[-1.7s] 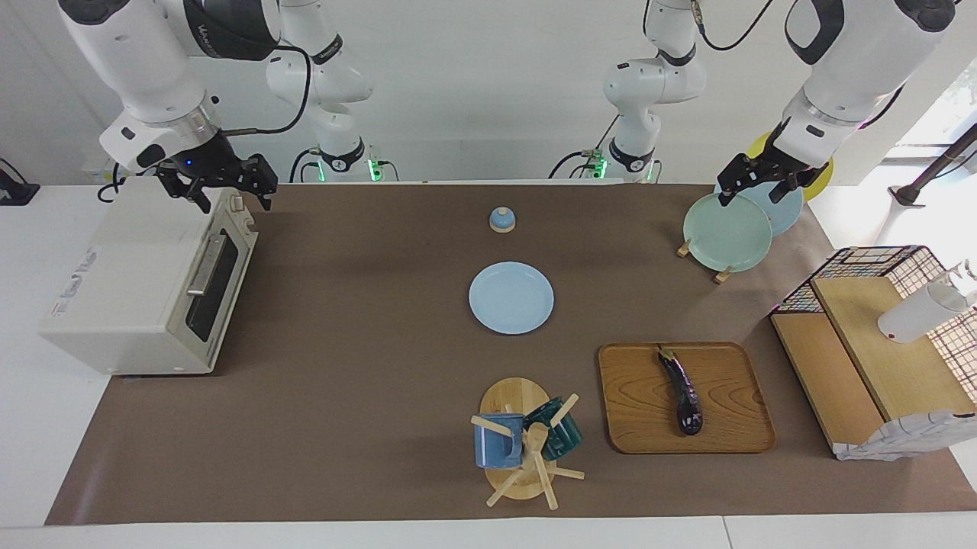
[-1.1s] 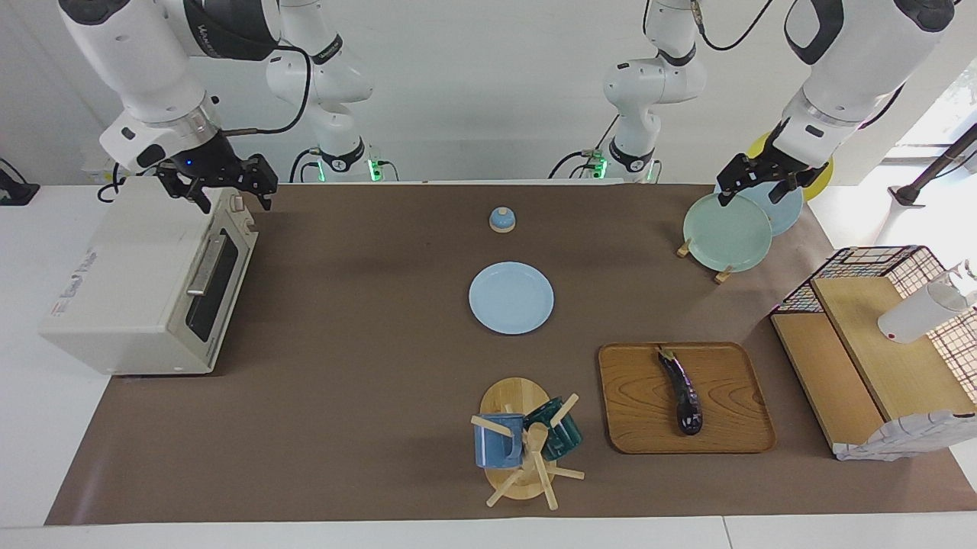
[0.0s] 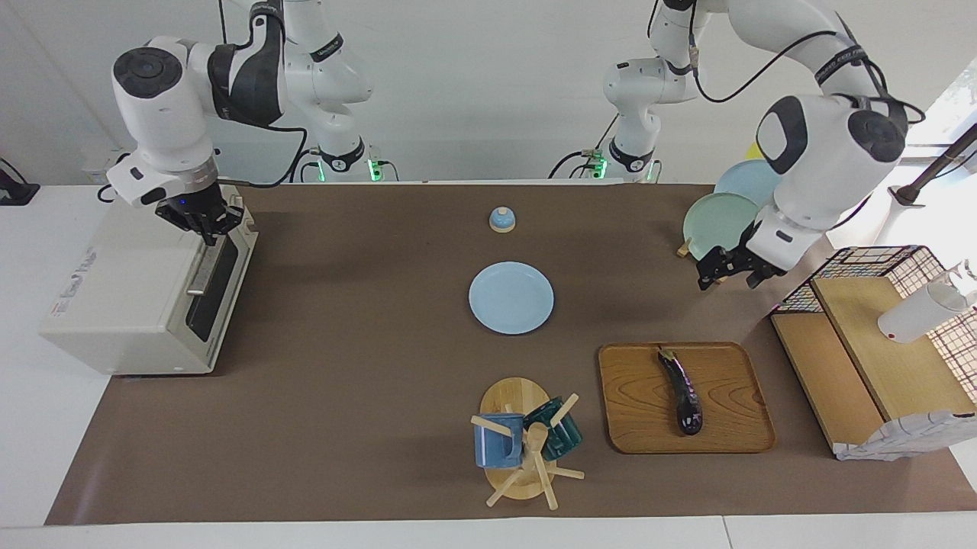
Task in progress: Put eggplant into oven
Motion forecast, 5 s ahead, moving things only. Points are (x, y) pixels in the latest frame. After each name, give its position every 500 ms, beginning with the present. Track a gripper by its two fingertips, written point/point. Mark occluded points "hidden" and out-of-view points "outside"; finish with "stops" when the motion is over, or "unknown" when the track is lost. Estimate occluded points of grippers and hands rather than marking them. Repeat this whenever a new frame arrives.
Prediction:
dark purple eggplant: (682, 392) (682, 392) (682, 392) (682, 392) (688, 375) (657, 319) (573, 273) (522, 272) (516, 282) (523, 292) (514, 293)
oven door with glass window: (217, 285) (217, 285) (221, 286) (228, 288) (250, 301) (261, 306) stops
robot's left gripper: (702, 304)/(746, 301) (676, 373)/(718, 371) (674, 389)/(717, 388) (667, 389)/(703, 389) (681, 387)/(694, 386) (674, 311)/(687, 309) (547, 271)/(561, 269) (509, 281)/(522, 279) (503, 288)/(514, 286) (531, 282)/(569, 277) (648, 240)/(690, 238)
robot's right gripper: (206, 246)/(207, 246) (201, 256)/(202, 256) (207, 258)/(207, 258) (254, 271)/(254, 271) (294, 301)/(295, 301) (305, 308)/(305, 308) (325, 308)/(325, 308) (330, 299)/(352, 300) (342, 288)/(385, 286) (354, 287)/(398, 283) (498, 258)/(542, 256)

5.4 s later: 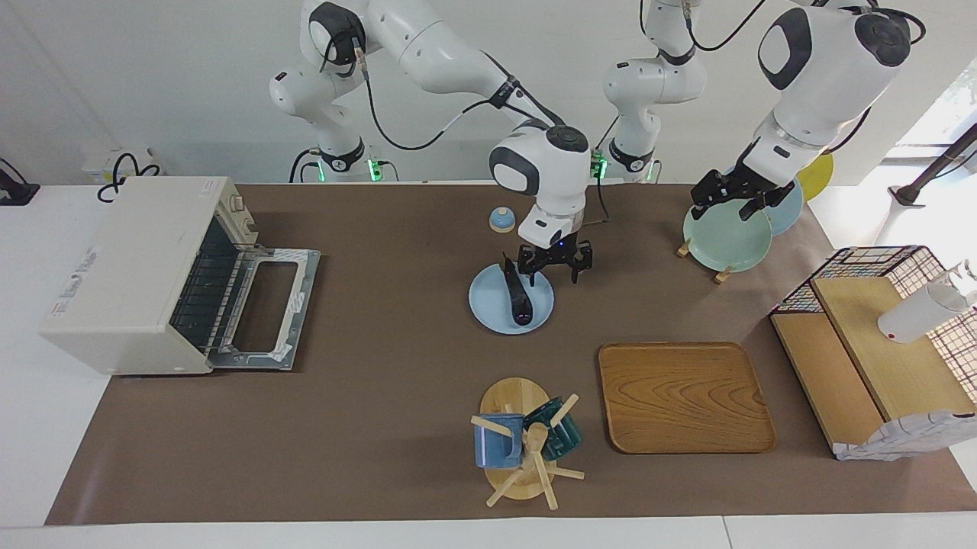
dark purple eggplant: (516, 293) (516, 293) (516, 291) (481, 293) (337, 293) (239, 295) (203, 300) (209, 293) (224, 284) stops
light blue plate: (511, 297) (511, 297) (511, 296) (479, 295) (340, 288) (245, 289) (212, 294) (208, 292) (211, 290) stops
robot's left gripper: (699, 217)/(743, 217) (698, 211)/(744, 210) (709, 199)/(759, 199) (699, 215)/(749, 216) (703, 220)/(753, 221) (714, 220)/(764, 219) stops
robot's right gripper: (533, 286)/(572, 283) (538, 292)/(563, 290) (546, 294)/(550, 294) (519, 289)/(520, 289) (384, 283)/(385, 283) (291, 282)/(293, 282) (248, 283)/(249, 283) (252, 281)/(256, 281) (251, 282)/(260, 281) (278, 280)/(287, 279) (332, 297)/(332, 297)

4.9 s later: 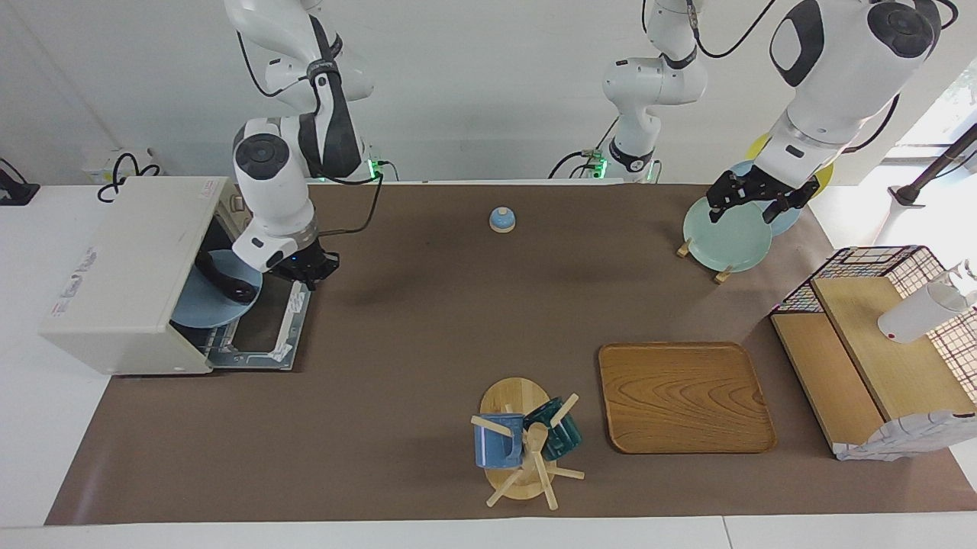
light blue plate: (215, 288) (215, 288) (215, 288) (215, 288) (200, 285) (183, 284) stops
oven door with glass window: (264, 308) (264, 308) (264, 308) (264, 308) (245, 299) (224, 288) (217, 285) stops
robot's right gripper: (330, 296)/(330, 296) (325, 302)/(325, 302) (319, 306)/(320, 306) (310, 307)/(310, 307) (261, 284)/(262, 284) (208, 265)/(208, 265) (225, 220)/(227, 220) (222, 211)/(255, 208) (213, 211)/(270, 204) stops

